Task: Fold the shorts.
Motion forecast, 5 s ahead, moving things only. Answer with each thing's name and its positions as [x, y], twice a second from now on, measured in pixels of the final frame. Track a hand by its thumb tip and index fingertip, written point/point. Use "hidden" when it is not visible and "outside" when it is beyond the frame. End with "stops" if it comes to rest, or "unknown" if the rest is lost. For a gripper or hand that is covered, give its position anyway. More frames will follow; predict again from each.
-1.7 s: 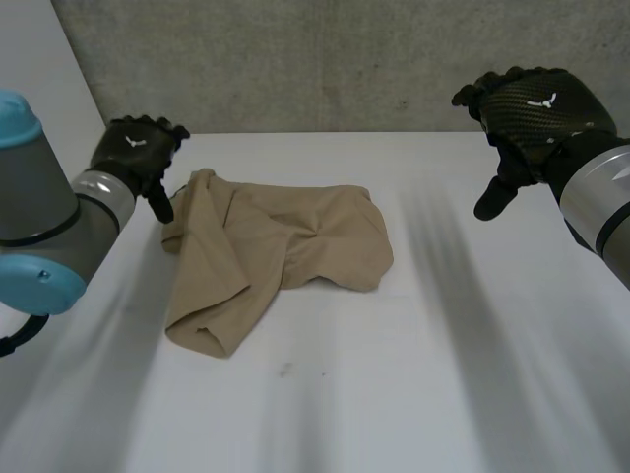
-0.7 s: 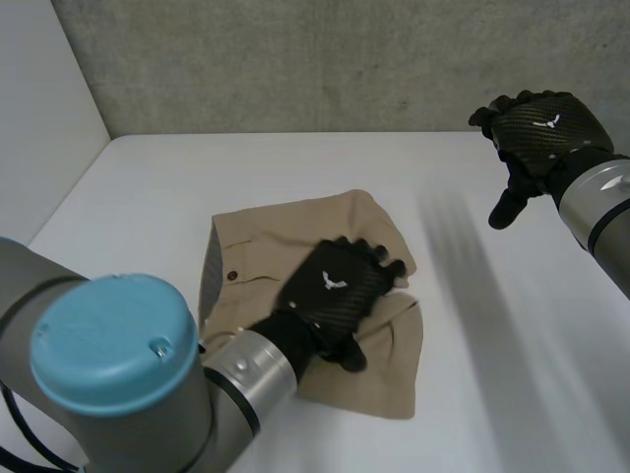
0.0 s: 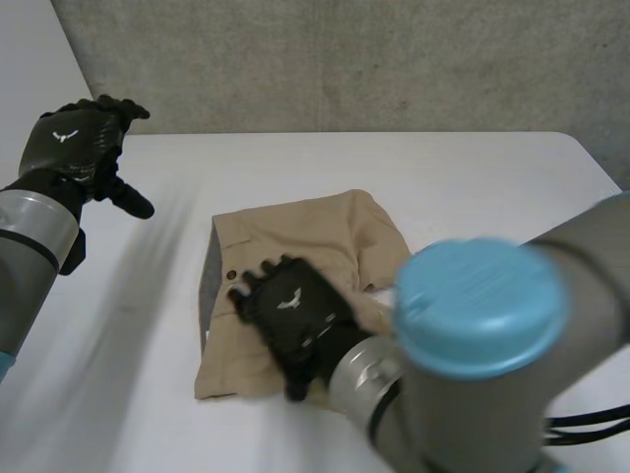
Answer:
khaki shorts: [303, 303] [305, 297] [307, 292] [316, 289] [353, 293] [389, 297] [417, 299] [408, 289] [393, 280] [353, 278] [320, 276]
left robot hand: [149, 212]/[147, 114] [148, 216]/[145, 119] [148, 220]/[144, 123] [160, 235]/[157, 139] [222, 298]/[230, 204] [285, 361]/[303, 269] [332, 399]/[356, 314] [316, 332]/[332, 280] [293, 284]/[302, 254] [239, 310]/[249, 264] [199, 335]/[211, 276]
right robot hand: [295, 395]/[233, 295] [269, 361]/[214, 275] [243, 328]/[195, 255] [245, 298]/[202, 235] [357, 284]/[309, 217] [469, 270]/[416, 199] [554, 256]/[502, 188] [536, 243]/[504, 201] [513, 236]/[499, 216] [472, 256]/[464, 237] [439, 274]/[436, 255]

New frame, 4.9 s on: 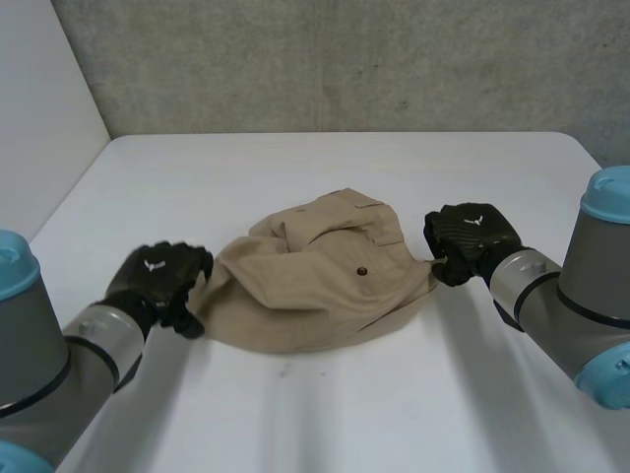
khaki shorts: [320, 276] [319, 277] [318, 279] [321, 279] [321, 279] [322, 275] [321, 276] [315, 291] [308, 305] [303, 316] [301, 320]
left robot hand: [197, 331]/[208, 272] [209, 351]/[226, 292] [222, 371]/[245, 311] [207, 348]/[228, 292] [206, 336]/[222, 291] [206, 323]/[218, 291] [203, 282]/[214, 248] [207, 221]/[214, 171] [211, 160]/[214, 94] [212, 177]/[217, 98] [209, 312]/[225, 221]
right robot hand: [439, 273]/[436, 254] [438, 276]/[435, 258] [436, 278]/[434, 261] [435, 282]/[433, 265] [434, 282]/[433, 265] [435, 280]/[433, 264] [437, 261]/[435, 235] [439, 221]/[433, 173] [442, 181]/[432, 110] [450, 209]/[427, 125] [469, 336]/[416, 255]

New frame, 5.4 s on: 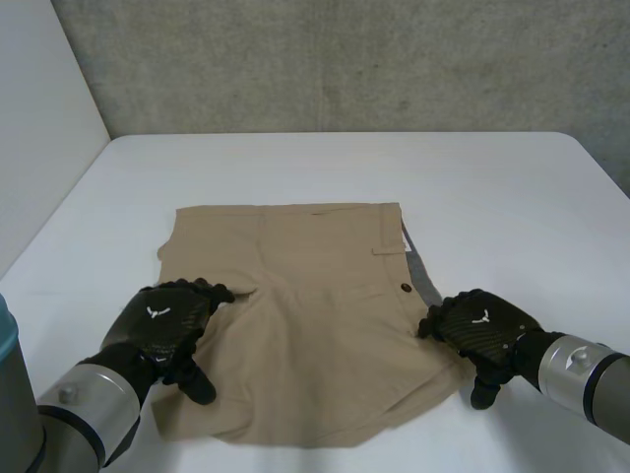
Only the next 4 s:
khaki shorts: [300, 322] [299, 317] [293, 300] [293, 288] [292, 286] [288, 283] [275, 282] [282, 313] [311, 332]
left robot hand: [208, 397]/[231, 298] [210, 376]/[225, 320] [202, 291]/[211, 260] [181, 330]/[194, 276] [188, 380]/[202, 321] [178, 344]/[182, 318] [145, 301]/[149, 276] [144, 304]/[152, 275] [189, 284]/[196, 261]
right robot hand: [480, 403]/[421, 332] [453, 355]/[438, 336] [426, 339]/[411, 318] [413, 302]/[402, 280] [410, 294]/[401, 271] [416, 291]/[406, 269] [450, 282]/[433, 258] [495, 307]/[465, 276] [472, 304]/[449, 279]

